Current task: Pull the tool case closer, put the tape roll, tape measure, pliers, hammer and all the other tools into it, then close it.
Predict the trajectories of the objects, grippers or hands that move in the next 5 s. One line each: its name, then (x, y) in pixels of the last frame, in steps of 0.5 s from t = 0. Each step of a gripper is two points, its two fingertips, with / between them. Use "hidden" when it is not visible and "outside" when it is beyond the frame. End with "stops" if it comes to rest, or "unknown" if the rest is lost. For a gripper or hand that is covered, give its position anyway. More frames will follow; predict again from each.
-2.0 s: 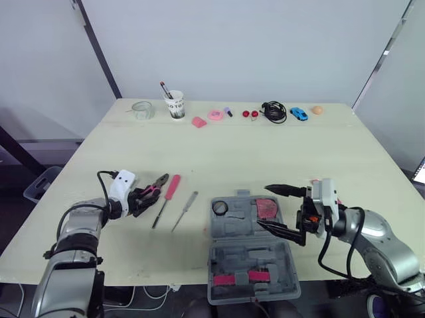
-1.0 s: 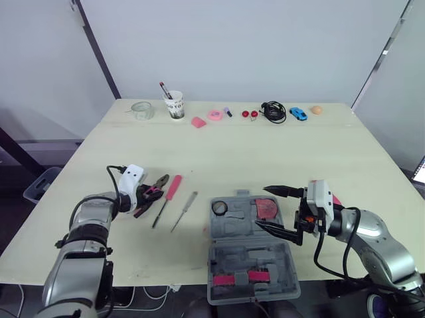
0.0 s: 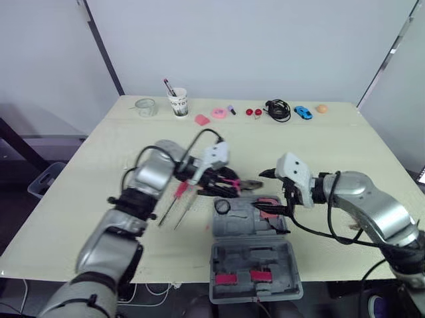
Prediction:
pink and black pliers: (230, 185) (247, 191) (246, 191) (245, 196) (242, 205) (238, 217) (234, 226) stops
left gripper: (238, 176)/(240, 195) (258, 182)/(256, 201) (257, 184)/(255, 203) (243, 179)/(242, 204) (220, 181)/(219, 210) (191, 187)/(189, 219) (169, 191)/(166, 226) (169, 193)/(167, 228) (170, 195)/(168, 230) stops
right gripper: (258, 175)/(251, 204) (258, 181)/(252, 210) (259, 189)/(257, 201) (259, 193)/(257, 205) (257, 201)/(256, 213) (254, 212)/(253, 222) (251, 220)/(251, 230) (245, 218)/(244, 228) (235, 214)/(234, 224) (234, 215)/(234, 219) (235, 218)/(235, 221)

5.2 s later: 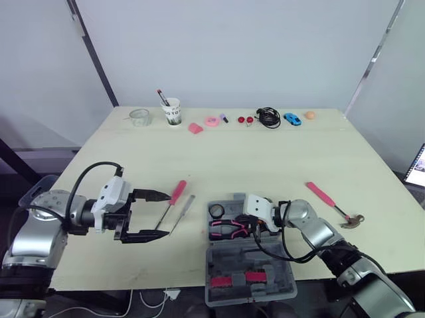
left gripper: (172, 197)/(169, 233) (173, 195)/(176, 227) (157, 197)/(171, 222) (123, 228)/(145, 243) (144, 230)/(160, 251) (166, 232)/(176, 259) (183, 242)/(187, 254) (201, 248)/(202, 251) (204, 247)/(205, 250) (212, 241)/(212, 244) (213, 236)/(213, 238)
right gripper: (234, 219)/(234, 221) (243, 207)/(243, 209) (299, 200)/(299, 203) (390, 233)/(371, 238) (359, 228)/(343, 242) (328, 223)/(315, 245) (301, 233)/(297, 242) (282, 238)/(282, 240) (280, 238)/(280, 240) (278, 238)/(278, 240) (277, 234)/(277, 236)

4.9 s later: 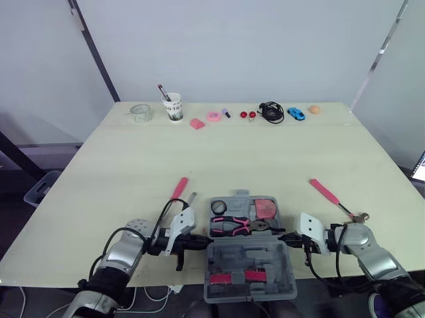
pink and black pliers: (238, 227) (238, 209) (236, 204) (236, 203) (234, 203) (231, 204) (231, 204) (231, 205) stops
grey tool case: (248, 248) (246, 228) (245, 221) (244, 219) (242, 220) (240, 221) (240, 221) (240, 222) stops
black tape roll: (218, 207) (220, 192) (218, 187) stops
pink tape measure: (265, 209) (264, 193) (262, 189) (261, 187) (258, 188) (256, 188) (256, 188) (256, 189) (257, 189) stops
left gripper: (213, 240)/(213, 242) (214, 221)/(214, 223) (213, 215)/(213, 217) (213, 213)/(213, 215) (211, 214)/(211, 216) (209, 216)/(209, 218) (209, 216)/(209, 218) (209, 216)/(209, 218) (209, 216)/(208, 218) (188, 213)/(190, 216) (143, 222)/(154, 228)
right gripper: (278, 237)/(278, 239) (275, 220)/(275, 222) (272, 214)/(272, 216) (272, 212)/(272, 214) (270, 211)/(270, 213) (268, 211)/(268, 213) (267, 211)/(267, 213) (268, 212)/(268, 214) (272, 212)/(272, 214) (297, 207)/(297, 209) (341, 220)/(339, 225)

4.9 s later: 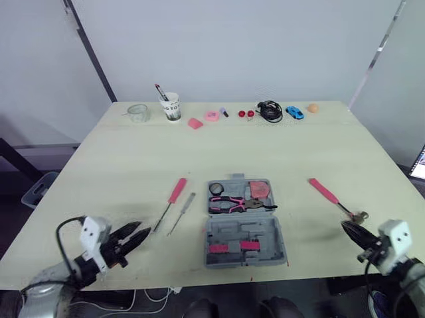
clear tester screwdriver: (183, 212) (184, 212) (185, 212) (185, 212) (185, 212) (182, 216) (171, 233) (169, 239) stops
left gripper: (141, 222)/(151, 228) (148, 220)/(163, 227) (154, 218)/(174, 226) (163, 214)/(186, 222) (178, 207)/(199, 212) (183, 213)/(186, 214) (172, 232)/(176, 232) (158, 235)/(176, 235) (155, 229)/(179, 230) (160, 222)/(180, 223) (165, 220)/(180, 222)
right gripper: (342, 221)/(341, 224) (338, 217)/(332, 228) (333, 213)/(322, 232) (327, 208)/(312, 234) (314, 200)/(301, 229) (307, 206)/(297, 238) (298, 212)/(293, 248) (294, 213)/(290, 249) (292, 211)/(288, 247) (289, 208)/(285, 245) (286, 206)/(282, 242)

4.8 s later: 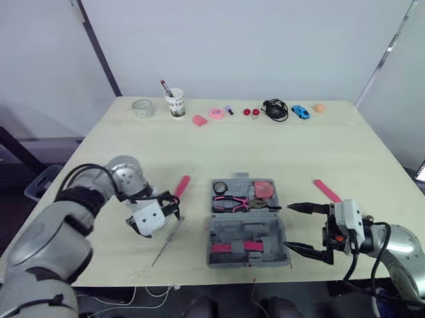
clear tester screwdriver: (170, 239) (172, 241) (175, 243) (175, 235) (186, 226) (189, 227) (184, 225) (180, 223) (179, 225) (180, 228) (181, 232)
left gripper: (163, 217)/(180, 219) (168, 224)/(180, 225) (172, 231)/(181, 231) (173, 224)/(179, 224) (179, 220)/(181, 223) (180, 225)/(181, 229) (176, 224)/(179, 228) (173, 224)/(178, 228) (173, 225)/(179, 228) (177, 227)/(182, 230) (181, 229)/(185, 231)

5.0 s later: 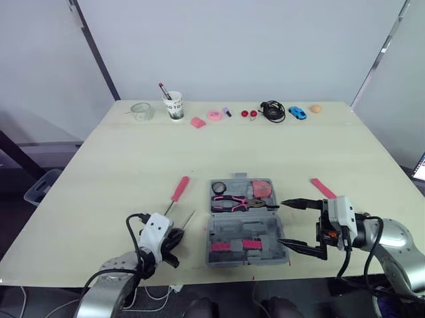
clear tester screwdriver: (181, 232) (195, 227) (210, 223) (225, 218) (230, 219) (234, 220) (239, 221) stops
left gripper: (181, 229)/(185, 231) (197, 225)/(199, 228) (213, 221)/(214, 225) (229, 217)/(229, 221) (234, 218)/(234, 222) (238, 219)/(238, 223) (242, 220)/(242, 224) (241, 219)/(242, 227) (243, 214)/(243, 222) (245, 205)/(245, 213) (246, 206)/(245, 212)
right gripper: (280, 203)/(277, 240) (286, 203)/(282, 239) (291, 203)/(287, 238) (296, 203)/(292, 238) (294, 203)/(290, 238) (293, 204)/(288, 239) (291, 204)/(287, 240) (289, 201)/(285, 237) stops

